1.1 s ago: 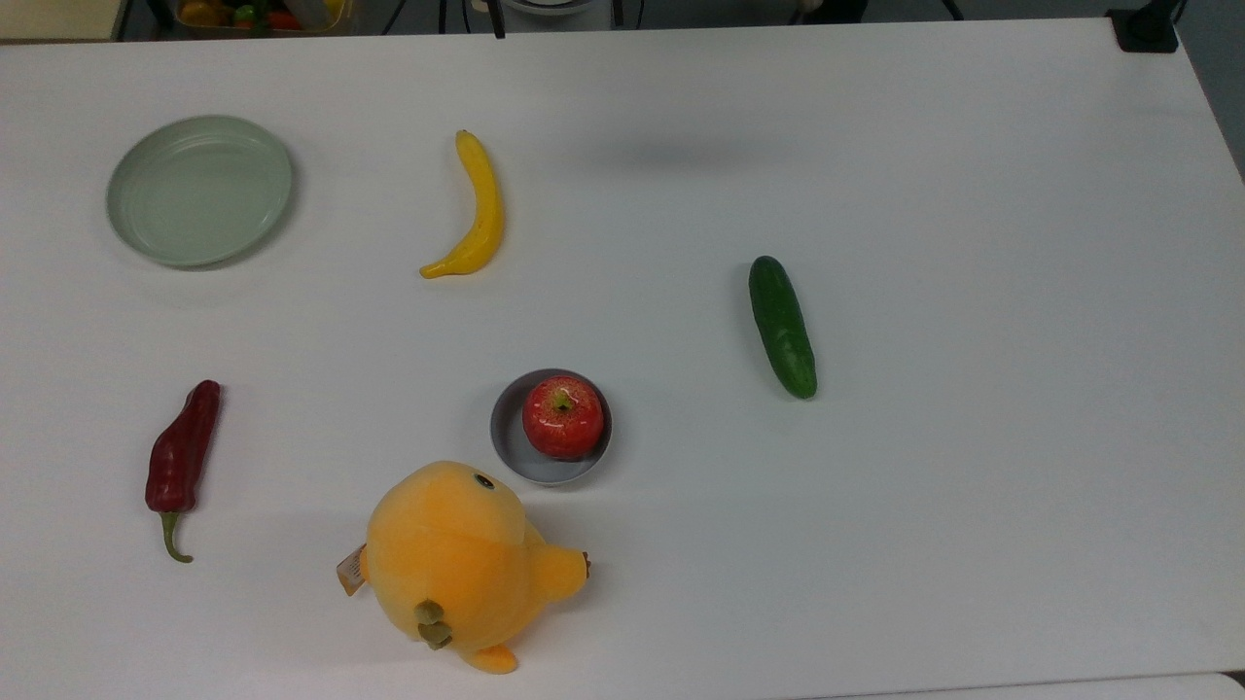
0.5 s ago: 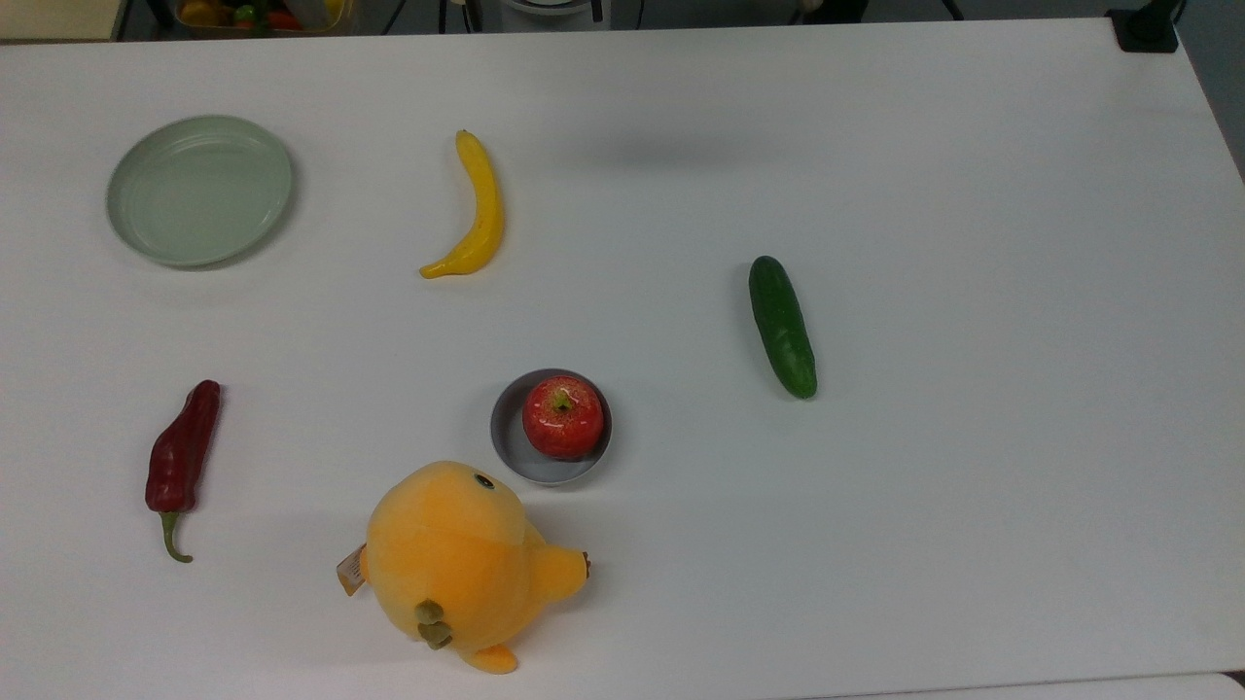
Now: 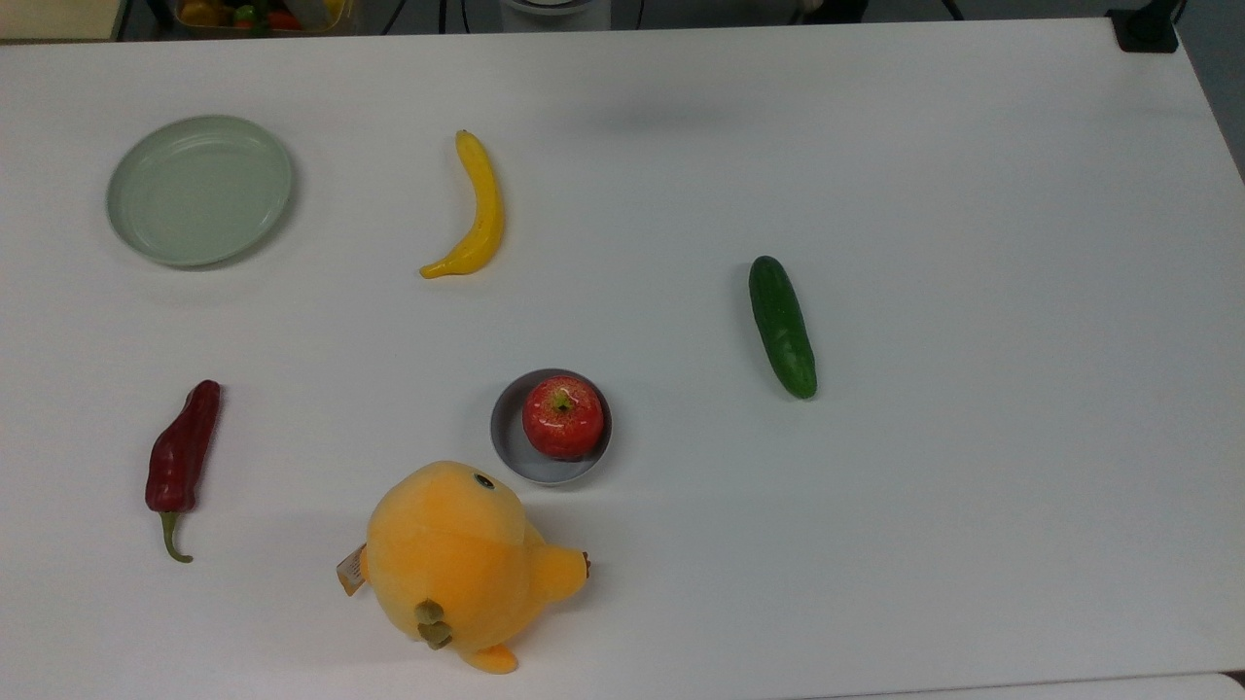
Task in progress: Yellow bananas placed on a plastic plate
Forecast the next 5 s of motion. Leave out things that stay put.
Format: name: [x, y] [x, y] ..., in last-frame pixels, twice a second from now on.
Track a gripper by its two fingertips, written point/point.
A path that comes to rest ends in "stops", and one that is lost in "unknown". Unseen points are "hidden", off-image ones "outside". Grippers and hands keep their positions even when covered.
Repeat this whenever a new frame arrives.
yellow banana: [482, 214] [482, 214] [482, 214] [482, 214] [482, 214] [482, 214] [482, 213] [467, 191] [389, 146] [249, 119] [208, 172]
black two-finger gripper: outside outside [469, 90]/[560, 78] [457, 157]/[545, 145] [463, 194]/[530, 186] [469, 214]/[509, 210] [474, 215]/[502, 211] [461, 193]/[491, 189] [383, 145]/[418, 143] [245, 114]/[280, 112] [202, 163]/[237, 161]

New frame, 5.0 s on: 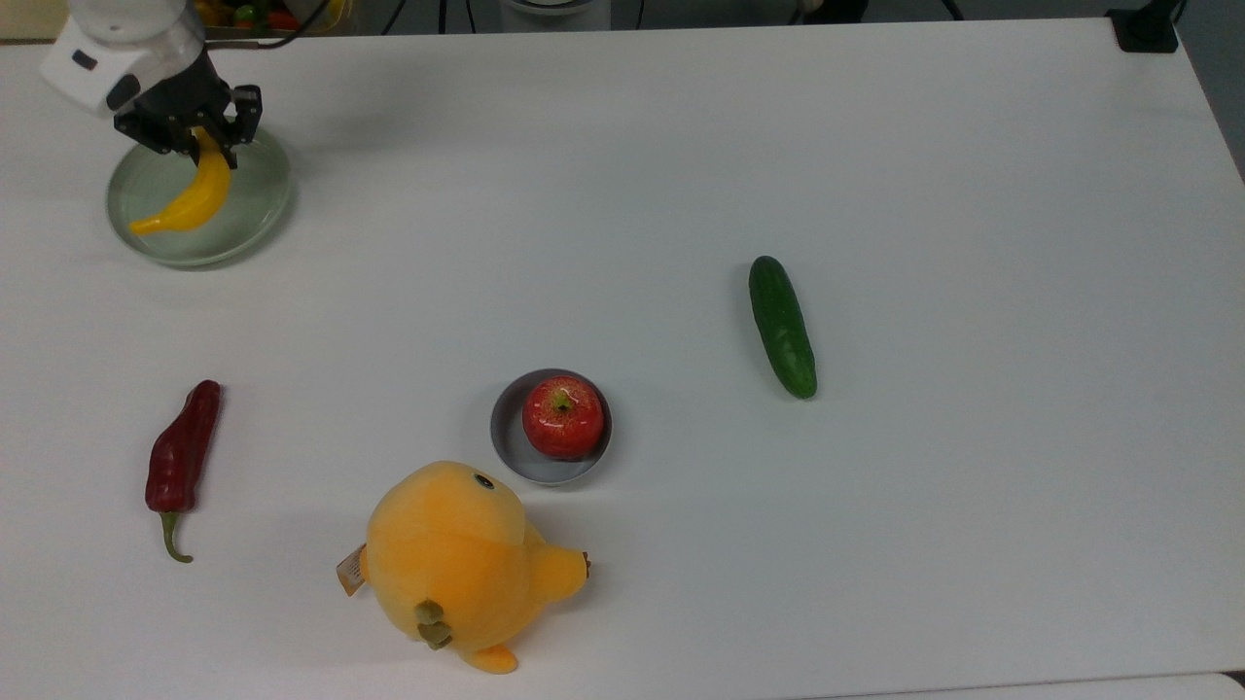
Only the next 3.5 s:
yellow banana: [204, 177] [213, 196] stops
black two-finger gripper: [198, 167]/[233, 165] [192, 188]/[242, 182] [166, 189]/[248, 181] [152, 125]/[256, 126] [152, 52]/[265, 64] outside outside [461, 37]/[584, 21]

